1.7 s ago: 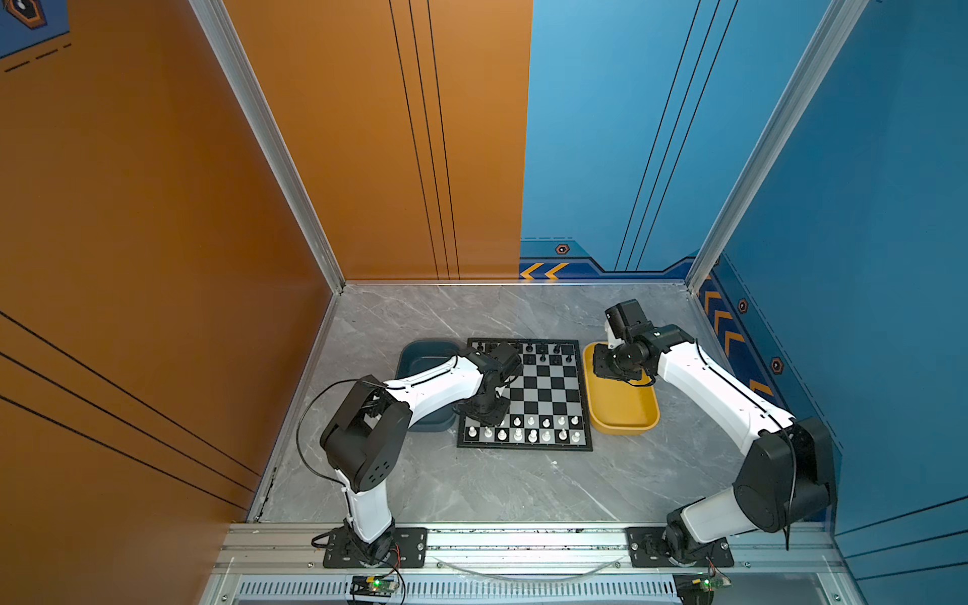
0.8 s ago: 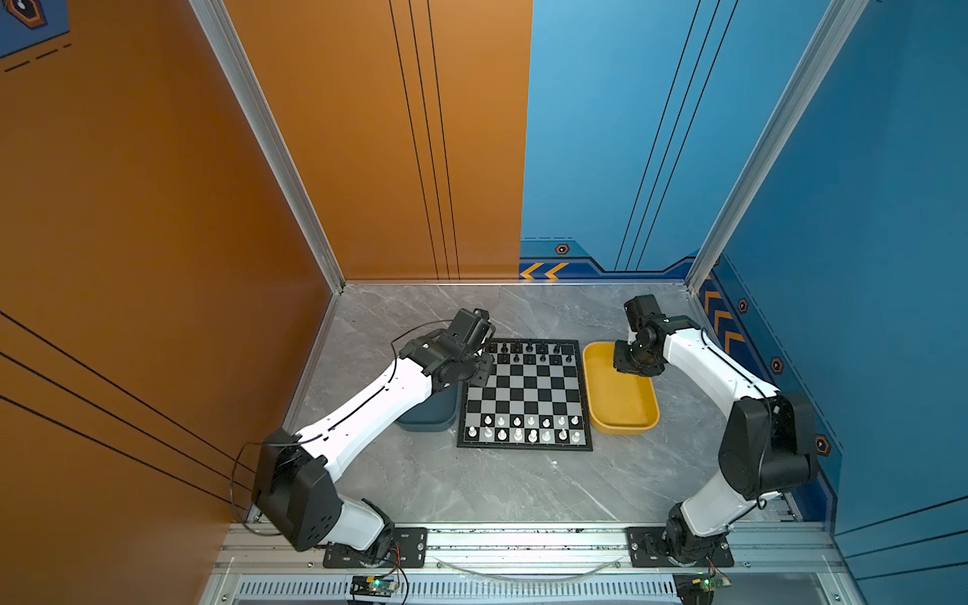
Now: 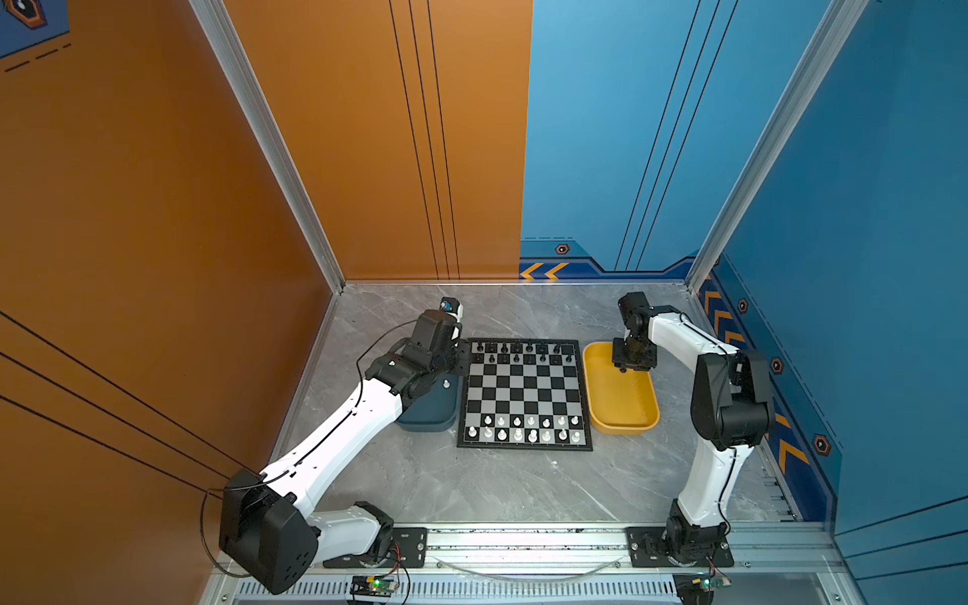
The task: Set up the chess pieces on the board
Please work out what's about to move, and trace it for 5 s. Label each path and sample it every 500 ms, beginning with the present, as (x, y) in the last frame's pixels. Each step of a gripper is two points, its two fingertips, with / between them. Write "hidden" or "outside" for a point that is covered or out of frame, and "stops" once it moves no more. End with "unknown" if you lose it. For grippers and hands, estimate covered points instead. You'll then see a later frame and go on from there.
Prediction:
black chess pawn: (623, 369) (623, 369) (623, 369) (623, 369) hidden hidden (560, 342) (558, 350) stops
robot's left gripper: (456, 346)/(469, 348) (455, 345)/(468, 346) (455, 345)/(468, 346) (456, 345)/(469, 347) (454, 347)/(467, 349) (451, 353)/(463, 354) (449, 350)/(461, 351) (449, 350)/(461, 351) (449, 350)/(461, 351) (443, 354)/(456, 355) (436, 372)/(450, 372)
robot's right gripper: (620, 366)/(634, 368) (622, 367)/(632, 369) (622, 368)/(628, 368) (623, 368)/(626, 368) (614, 355)/(617, 355) (575, 329)/(578, 329) (569, 342)/(572, 342) (568, 348)/(571, 347) (566, 348)/(573, 347) (571, 339)/(582, 338) (616, 312)/(631, 313)

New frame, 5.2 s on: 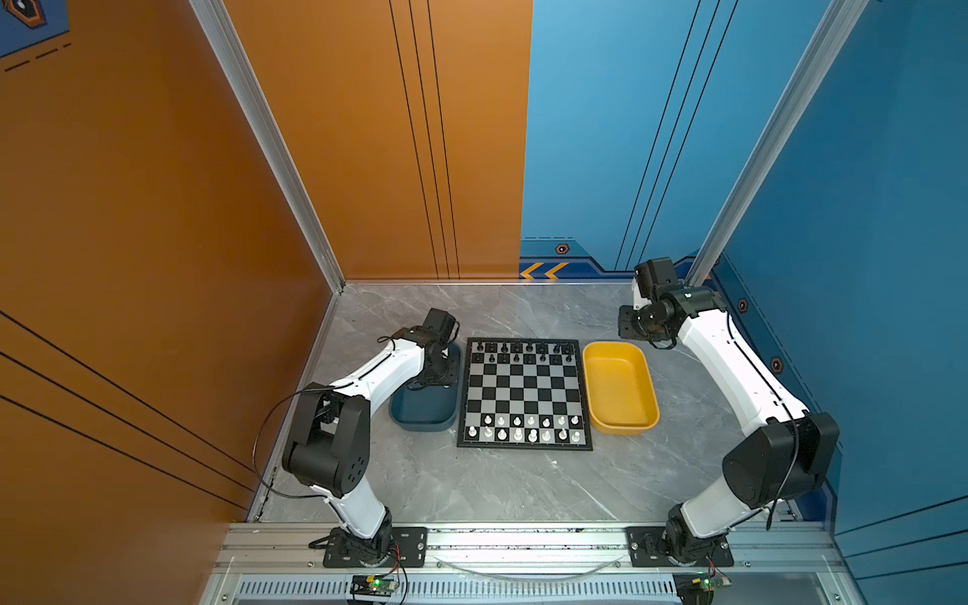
robot's left gripper: (437, 379)/(450, 379) (441, 382)/(451, 382) (442, 384)/(447, 384) (444, 383)/(446, 383) (454, 375)/(456, 376) (474, 390)/(476, 391) (473, 406)/(475, 407) (472, 414)/(475, 415) (472, 418)/(475, 419) stops
robot's right gripper: (622, 329)/(636, 330) (636, 338)/(650, 341) (636, 341)/(650, 344) (635, 341)/(648, 344) (631, 348)/(644, 351) (626, 353)/(638, 356) stops

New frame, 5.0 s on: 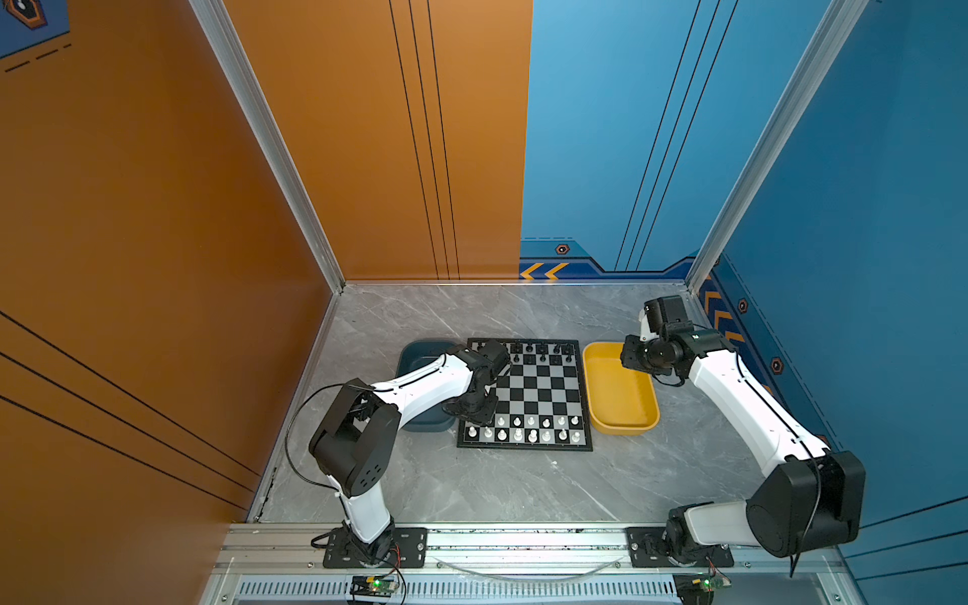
robot's left gripper: (470, 419)/(478, 422) (472, 422)/(480, 424) (470, 422)/(482, 426) (456, 376)/(476, 382) (378, 363)/(422, 363) (370, 377)/(409, 374) (374, 375)/(412, 372) (379, 372)/(415, 370) stops
robot's right gripper: (621, 357)/(634, 360) (622, 357)/(635, 361) (622, 357)/(635, 360) (631, 347)/(649, 352) (640, 367)/(682, 373) (630, 375)/(669, 378) (629, 363)/(666, 365) stops

